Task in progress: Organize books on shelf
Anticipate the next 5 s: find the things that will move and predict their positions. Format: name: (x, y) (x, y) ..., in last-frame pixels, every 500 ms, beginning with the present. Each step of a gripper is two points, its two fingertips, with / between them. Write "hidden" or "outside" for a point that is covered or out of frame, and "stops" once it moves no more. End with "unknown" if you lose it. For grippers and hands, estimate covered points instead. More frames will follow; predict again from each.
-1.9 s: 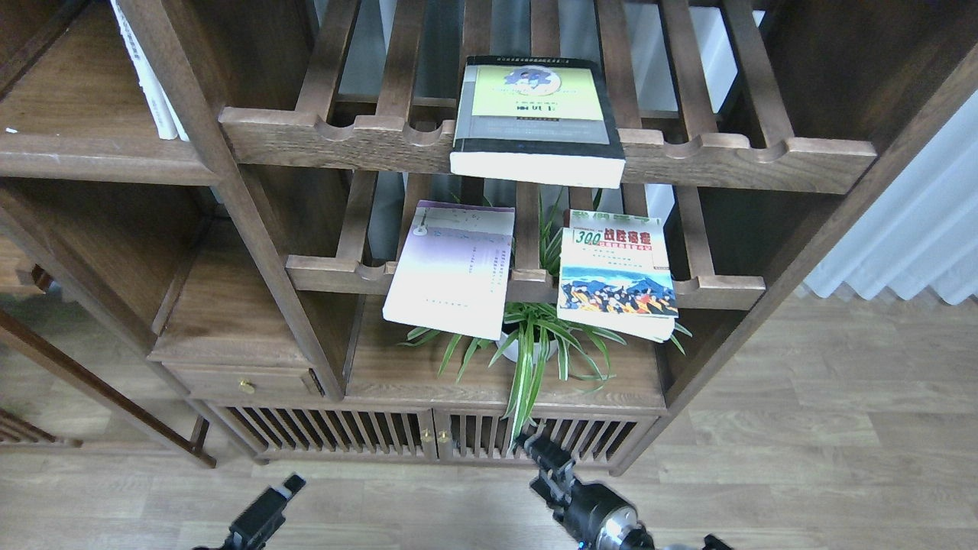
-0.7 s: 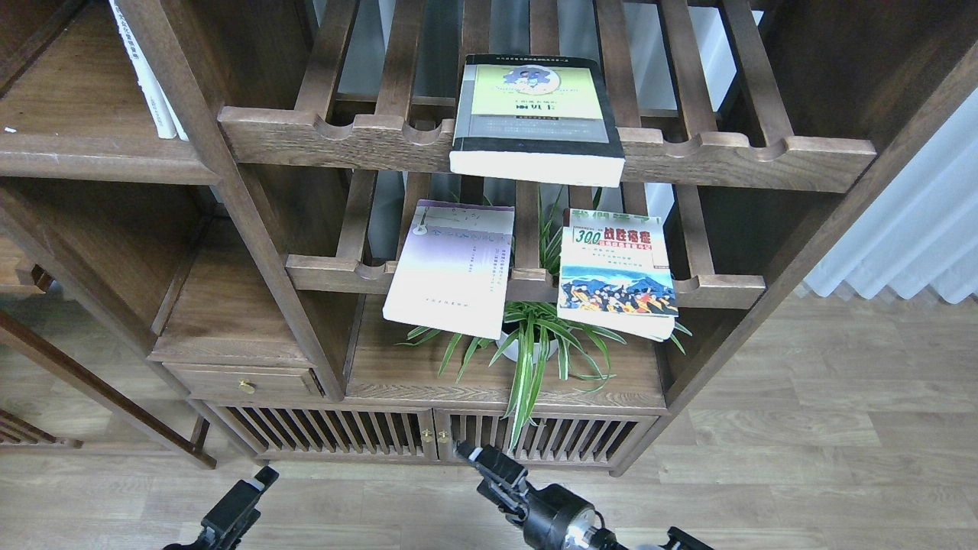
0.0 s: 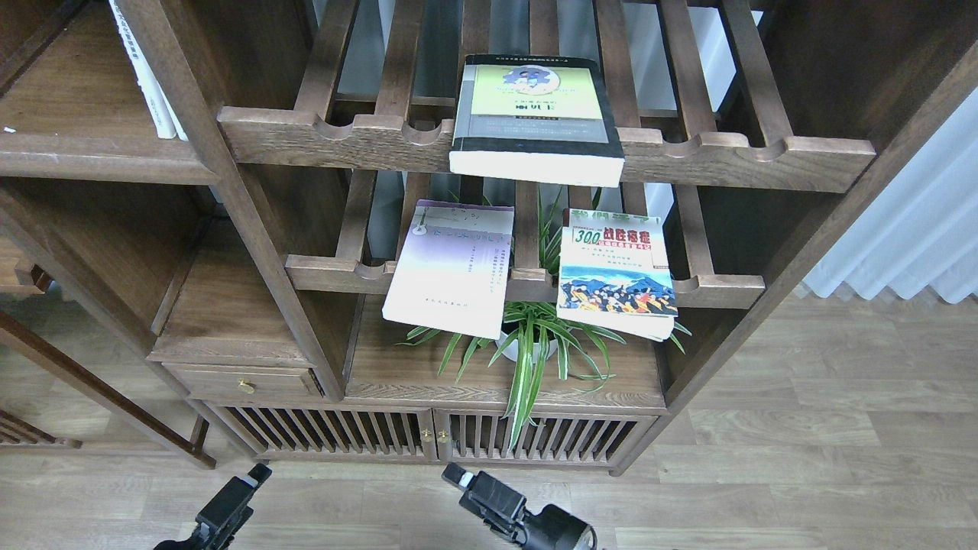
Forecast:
colorful illustrated paperback: (616, 273) (616, 273) (616, 273) (616, 273) (615, 273) (615, 272) (610, 276) (573, 352) (528, 430) (467, 515) (452, 536)
robot's left gripper: (244, 466)/(296, 506) (241, 461)/(293, 500) (229, 459)/(283, 497) (220, 456)/(274, 493) (215, 458)/(270, 494) (213, 456)/(268, 492) (206, 454)/(262, 488) (199, 467)/(253, 505) (232, 493)/(282, 533) (317, 512)/outside (376, 538)/outside
robot's right gripper: (474, 457)/(436, 516) (500, 424)/(458, 475) (509, 397)/(465, 445) (579, 323)/(523, 351) (601, 306)/(543, 328) (627, 291)/(592, 298) (628, 298)/(626, 299) (568, 390)/(567, 391) (527, 468)/(525, 469) (481, 546)/(478, 548) outside

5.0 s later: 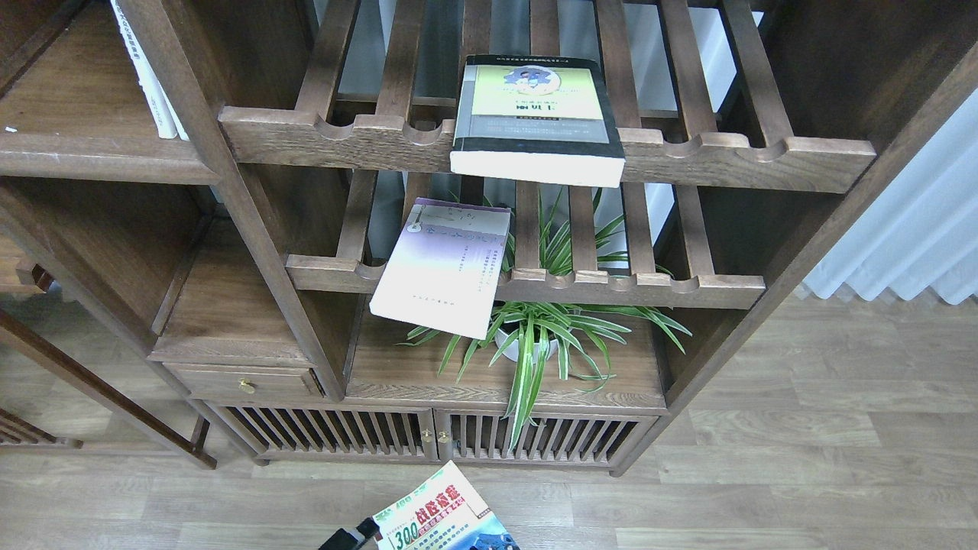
colorful illustrated paperback: (452, 536) (430, 539) (419, 539) (292, 474) (135, 393) (19, 327) (10, 196) (5, 67) (3, 16) (7, 2) (20, 2)
robot's left gripper: (377, 538)/outside (414, 548)/outside (419, 548)/outside (300, 461)/(303, 463) (90, 360)/(95, 361) outside outside outside outside outside outside
robot's right gripper: outside outside outside (486, 519)/outside (488, 505)/outside (494, 511)/outside (495, 513)/outside (496, 516)/outside (497, 517)/outside (497, 518)/outside (497, 510)/outside

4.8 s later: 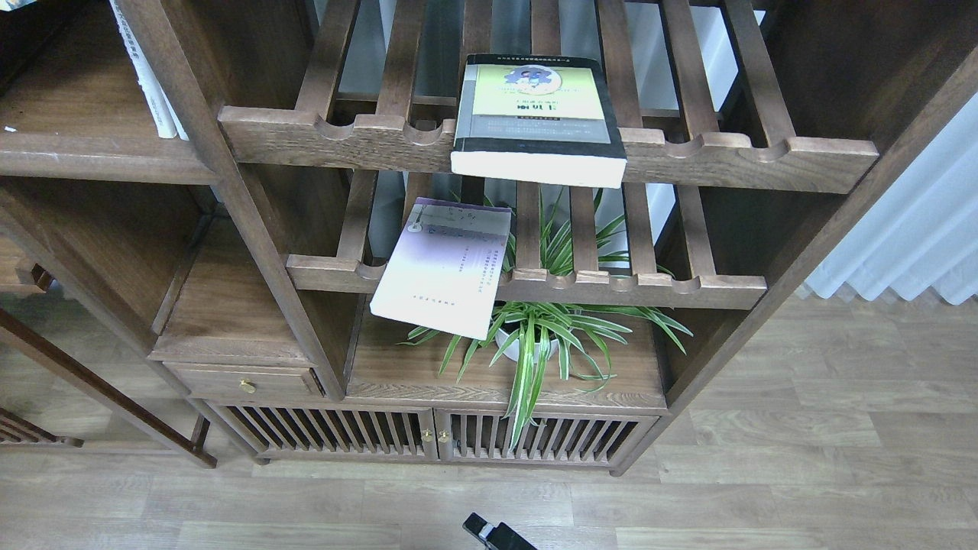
colorful illustrated paperback: (12, 2) (32, 2) (51, 2) (62, 6) (48, 11) (28, 9) (37, 8) (77, 17) (106, 29) (118, 55) (121, 58)
robot's right gripper: (497, 514)/outside (498, 503)/outside (497, 500)/outside (495, 499)/outside (495, 500)/outside (495, 497)/outside (495, 497)/outside (495, 496)/(451, 548) (495, 495)/(452, 548) (504, 487)/(459, 538) (516, 470)/(469, 515)

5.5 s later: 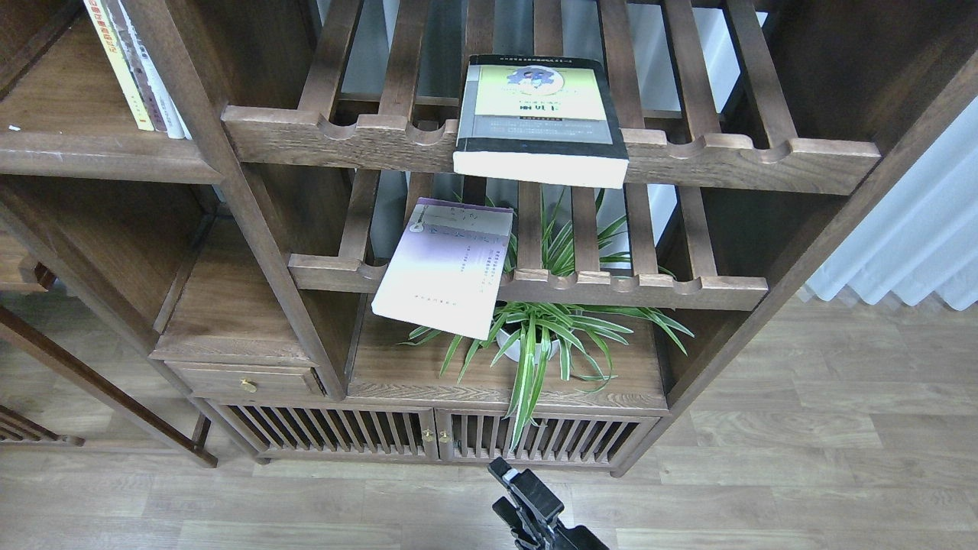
thick black and green book: (536, 119) (536, 119) (536, 119) (536, 119) (536, 119) (536, 119) (536, 119) (536, 119) (536, 119) (538, 111) (539, 99)
robot's left gripper: outside outside/(77, 243) (14, 249)/(91, 293) (22, 269)/(95, 312) (16, 275)/(91, 319) (9, 275)/(86, 319) (0, 275)/(78, 318) outside/(78, 316) outside/(66, 310) outside/(61, 313) outside/(57, 311)
robot's right gripper: (519, 463)/(469, 505) (558, 414)/(503, 442) (582, 373)/(522, 398) (618, 318)/(555, 349) (540, 261)/(464, 309) (594, 174)/(509, 214) (587, 144)/(501, 185) (580, 131)/(497, 173) (584, 121)/(506, 159) (569, 119)/(526, 140) (556, 139)/(551, 141)

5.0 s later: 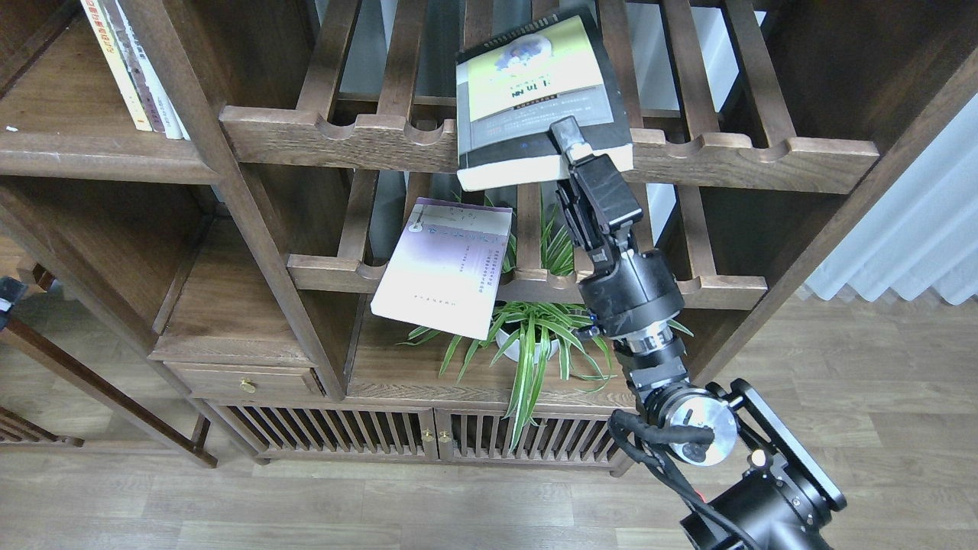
thick black and green book: (539, 99) (518, 141) (563, 242) (649, 347) (665, 403) (614, 418) (514, 418) (455, 432) (432, 443) (429, 448) (408, 446)
robot's left gripper: outside/(57, 311) outside/(54, 323) outside/(72, 334) outside/(72, 332) (59, 320)/(131, 362) (186, 377)/(243, 419) (254, 413)/(310, 450) (320, 424)/(374, 461) (368, 416)/(420, 449) (410, 426)/(415, 429) (418, 429)/(421, 432)
robot's right gripper: (555, 139)/(551, 141) (555, 223)/(550, 225) (631, 328)/(627, 329) (711, 385)/(707, 386) (712, 446)/(708, 448) (654, 437)/(650, 438) (560, 421)/(556, 423) (491, 438)/(487, 440) (478, 457)/(473, 460) (474, 466)/(469, 469) (505, 456)/(447, 497)

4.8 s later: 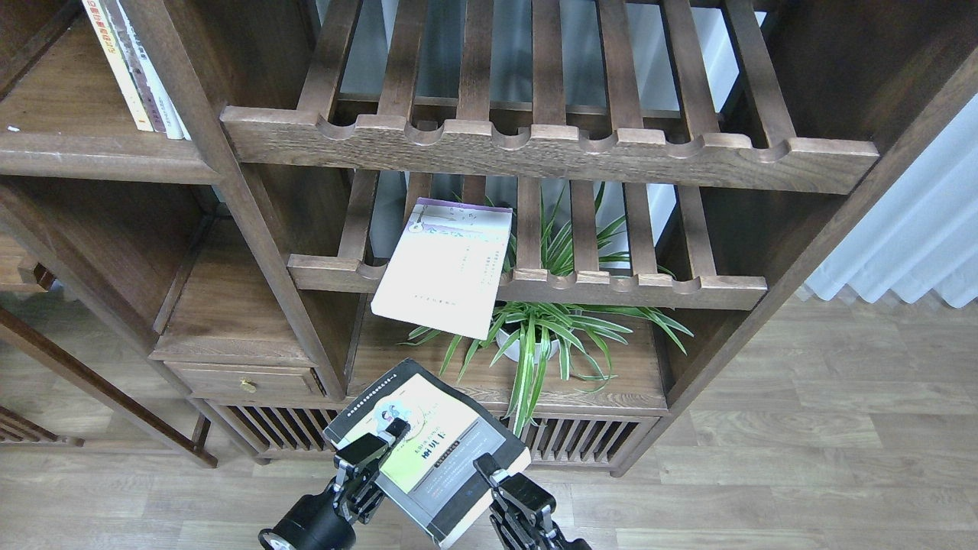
thick black and green book: (426, 452) (377, 437) (131, 363) (27, 269) (8, 147) (7, 43) (19, 7) (39, 6) (67, 22) (87, 46) (87, 47)
robot's left gripper: (420, 428)/(423, 430) (349, 405)/(352, 407) (127, 336)/(131, 338) outside outside outside outside outside outside outside outside
robot's right gripper: (476, 468)/(468, 473) (506, 448)/(448, 491) (506, 443)/(448, 486) (506, 449)/(449, 492) (505, 452)/(448, 496) (504, 457)/(447, 501) (502, 457)/(445, 503) (502, 456)/(445, 502) (506, 448)/(449, 493) stops

